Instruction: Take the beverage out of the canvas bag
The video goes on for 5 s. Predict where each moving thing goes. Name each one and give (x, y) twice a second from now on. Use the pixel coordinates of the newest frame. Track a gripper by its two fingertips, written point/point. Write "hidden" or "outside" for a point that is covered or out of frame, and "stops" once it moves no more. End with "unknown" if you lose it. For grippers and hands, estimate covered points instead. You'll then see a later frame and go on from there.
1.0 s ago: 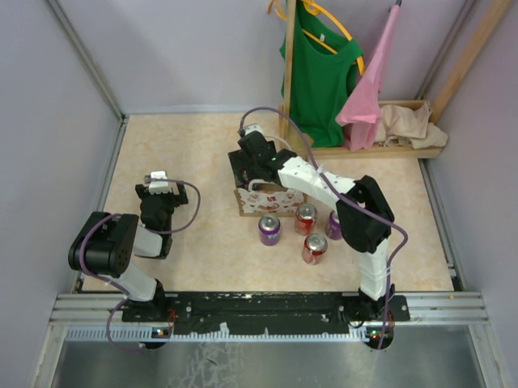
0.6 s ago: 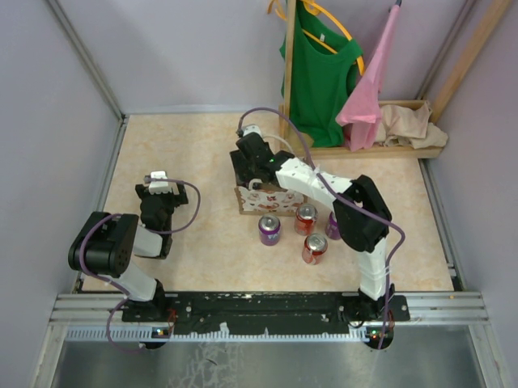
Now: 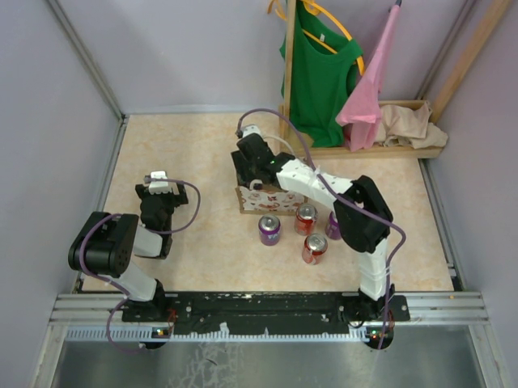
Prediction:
purple soda can: hidden (261, 177) (267, 162) hidden hidden (291, 249) (285, 254) stops
robot's right gripper: (243, 175)/(260, 169) (250, 172)/(267, 165) (257, 152)/(276, 145) (260, 150)/(284, 140) (273, 201)/(295, 189) (280, 240)/(299, 229) (274, 249)/(292, 240) (275, 246)/(294, 239) (268, 242)/(297, 232) (290, 200)/(323, 197) (362, 166)/(391, 180)

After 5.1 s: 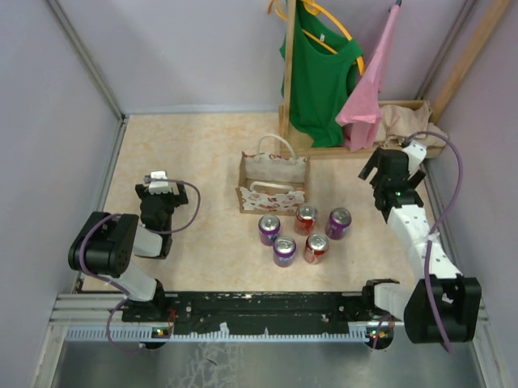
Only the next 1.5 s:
robot's right gripper: (372, 170)/(399, 186) (393, 180)/(416, 199) (386, 184)/(410, 203) (389, 183)/(412, 202)

